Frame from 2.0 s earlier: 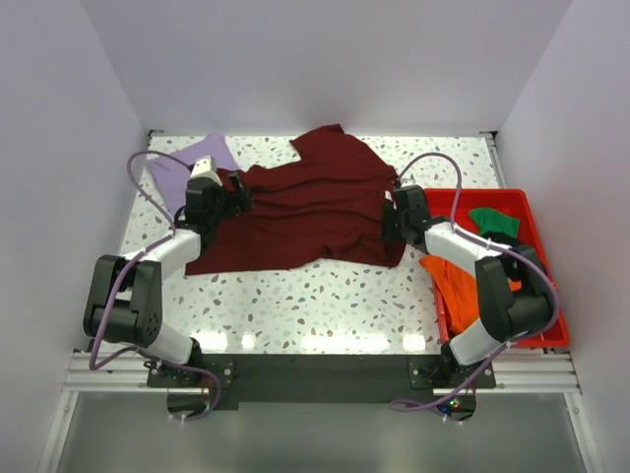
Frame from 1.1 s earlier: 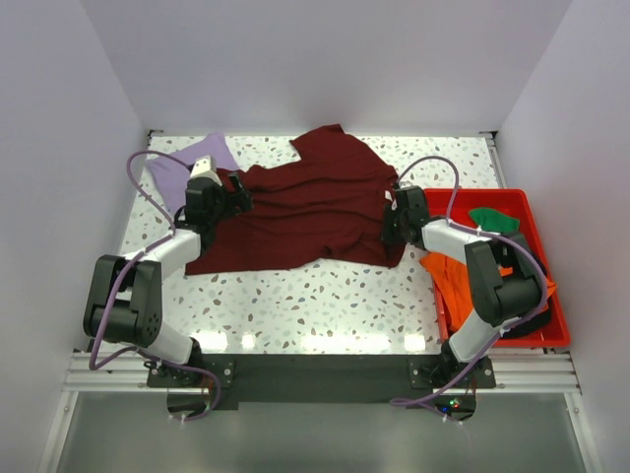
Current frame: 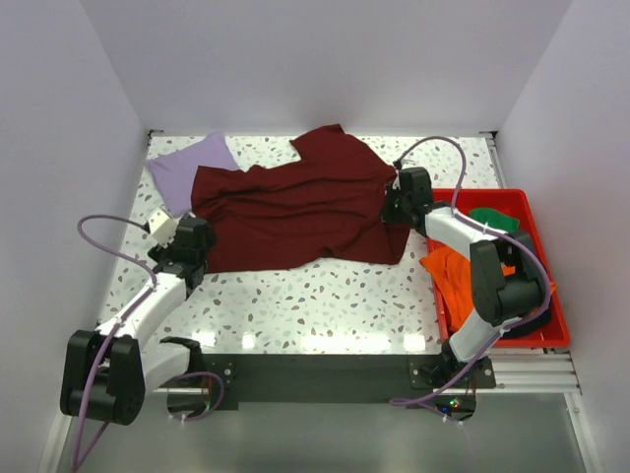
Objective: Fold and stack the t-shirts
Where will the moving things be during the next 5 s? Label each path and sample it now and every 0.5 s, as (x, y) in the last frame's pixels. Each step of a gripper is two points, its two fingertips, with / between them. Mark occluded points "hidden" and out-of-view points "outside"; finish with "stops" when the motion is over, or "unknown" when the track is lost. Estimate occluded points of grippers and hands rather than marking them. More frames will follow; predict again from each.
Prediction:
dark red t-shirt: (305, 210) (305, 210) (305, 210) (305, 209) (304, 208) (302, 209) (298, 215) (295, 220) (297, 222) (300, 213) (300, 210)
robot's left gripper: (179, 257)/(200, 236) (186, 274)/(200, 255) (176, 283)/(187, 266) (184, 271)/(190, 263) (192, 263)/(192, 263) (178, 254)/(178, 254) (166, 266)/(166, 266) (162, 264)/(162, 264) (186, 265)/(186, 265) (184, 249)/(184, 249) (184, 226)/(184, 226)
robot's right gripper: (381, 214)/(381, 214) (381, 211)/(381, 211) (382, 212)/(382, 212) (382, 212)/(382, 212) (382, 213)/(382, 213) (392, 214)/(392, 214) (400, 249)/(400, 249) (410, 256)/(410, 256) (395, 236)/(395, 236) (395, 192)/(395, 192) (388, 187)/(388, 187)

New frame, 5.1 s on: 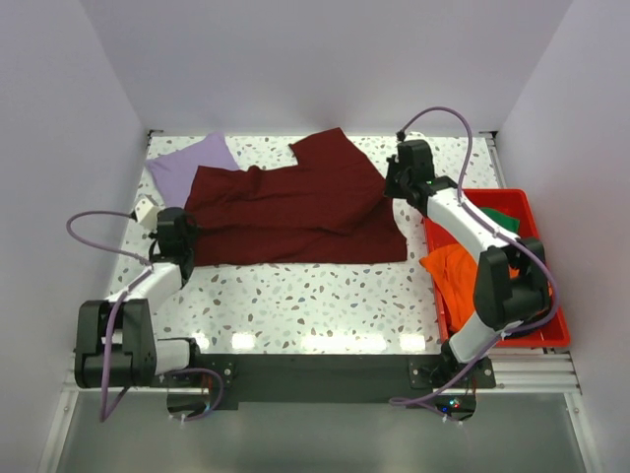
robot's left gripper: (183, 224)/(183, 224) (184, 214)/(189, 210) (192, 212)/(220, 195) (204, 218)/(232, 205) (205, 216)/(233, 203) (206, 215)/(233, 202) (205, 215)/(233, 202) (206, 216)/(233, 203) (206, 216)/(234, 203) (205, 216)/(233, 204) (212, 217)/(240, 206)
robot's right gripper: (388, 187)/(388, 187) (386, 187)/(386, 187) (376, 172)/(393, 173) (338, 234)/(347, 232) (339, 236)/(346, 235) (339, 228)/(345, 227) (340, 221)/(340, 221) (331, 207)/(331, 207) (327, 202)/(327, 202) (316, 192)/(328, 189) (332, 219)/(354, 214)

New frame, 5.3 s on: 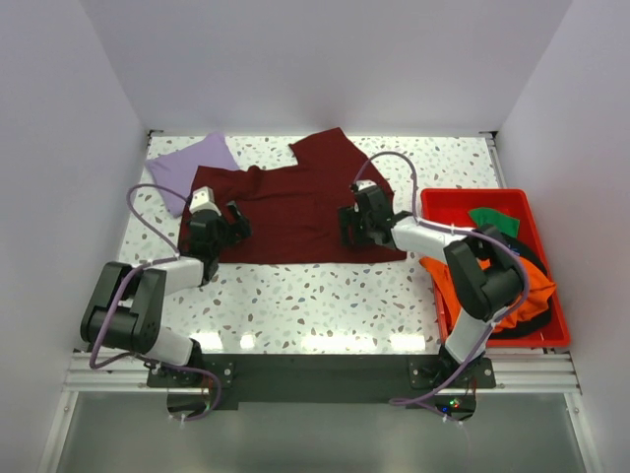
dark red t-shirt: (300, 210) (304, 216) (311, 228) (313, 231) (312, 231) (313, 238) (317, 247) (320, 251) (323, 257) (322, 262) (317, 265)
robot's left gripper: (220, 231)/(247, 221) (226, 241)/(251, 229) (226, 259)/(250, 246) (223, 220)/(250, 207) (231, 235)/(256, 224) (227, 247)/(251, 236) (226, 248)/(252, 237) (246, 247)/(274, 241) (250, 259)/(278, 252) (251, 276)/(280, 266) (233, 287)/(263, 275)
robot's right gripper: (342, 239)/(365, 235) (349, 249)/(374, 250) (357, 274)/(383, 276) (349, 250)/(375, 250) (340, 251)/(365, 248) (340, 261)/(365, 259) (345, 272)/(371, 270) (346, 273)/(372, 271) (341, 271)/(367, 267) stops

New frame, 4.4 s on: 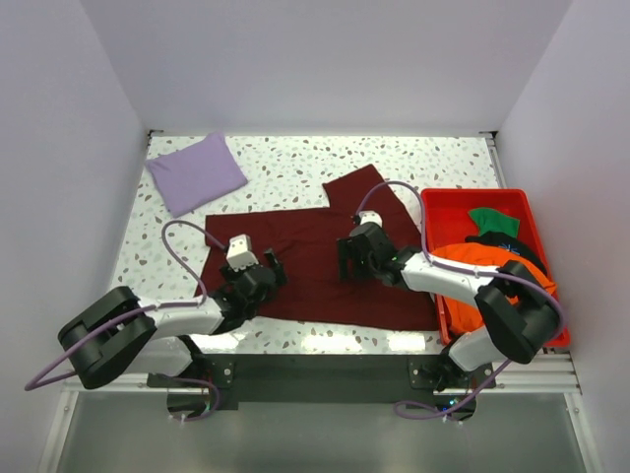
robot's left gripper: (251, 274)/(281, 265) (235, 287)/(264, 275) (215, 242)/(246, 228) (196, 214)/(225, 200) (199, 212)/(227, 200) (195, 210)/(224, 198) (192, 210)/(221, 197) (177, 222)/(199, 210) (187, 223)/(201, 216) (190, 228)/(201, 223) (197, 224)/(199, 223)
robot's right gripper: (340, 270)/(365, 267) (338, 274)/(364, 270) (332, 251)/(360, 247) (339, 176)/(363, 174) (343, 166)/(361, 165) (345, 170)/(362, 168) (352, 169)/(356, 168) (355, 172)/(358, 171) (353, 173)/(355, 173) stops

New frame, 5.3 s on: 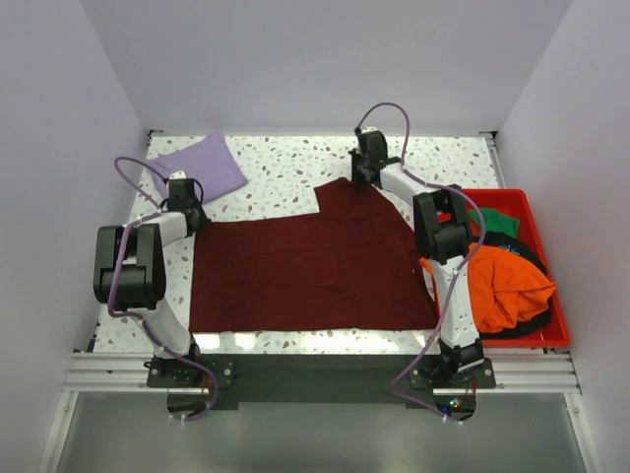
dark red t-shirt: (316, 266) (314, 258) (313, 249) (311, 251) (309, 257) (308, 263) stops
robot's left gripper: (199, 223)/(199, 223) (203, 213)/(203, 213) (201, 189)/(201, 189) (198, 190)/(198, 190) (194, 204)/(194, 204) (191, 214)/(191, 214) (189, 225)/(189, 225) (173, 231)/(193, 220) (209, 213)/(232, 206) (217, 206)/(241, 199) (220, 208)/(243, 201)
robot's right gripper: (355, 178)/(355, 178) (359, 157)/(359, 157) (360, 148)/(360, 148) (365, 171)/(365, 171) (370, 209)/(370, 209) (379, 225)/(379, 225) (385, 243)/(385, 243) (384, 261)/(384, 261) (373, 271)/(389, 271) (334, 282)/(346, 279) (330, 288)/(338, 286)

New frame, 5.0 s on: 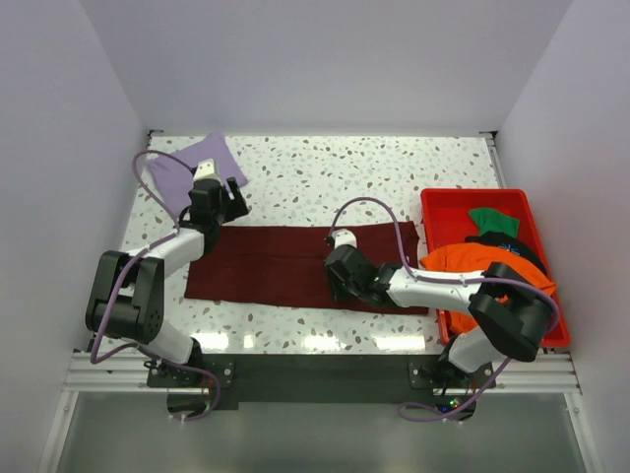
dark red t-shirt: (308, 267) (308, 267) (308, 267) (307, 268) (305, 270) (307, 264) (309, 256) (304, 243) (304, 242) (305, 241) (320, 240)
robot's left gripper: (220, 208)/(244, 201) (220, 208)/(244, 201) (221, 209)/(244, 202) (222, 209)/(245, 203) (226, 210)/(250, 204) (244, 231)/(268, 228) (241, 239)/(265, 235) (241, 236)/(267, 232) (261, 257)/(289, 259) (265, 273)/(292, 275) (299, 286)/(324, 292)
robot's right gripper: (330, 288)/(338, 285) (331, 281)/(331, 281) (327, 282)/(327, 282) (318, 284)/(318, 284) (315, 273)/(340, 267) (351, 254)/(376, 255) (344, 220)/(369, 223) (334, 189)/(358, 190) (337, 190)/(364, 189) (334, 208)/(360, 208) (325, 187)/(350, 187)

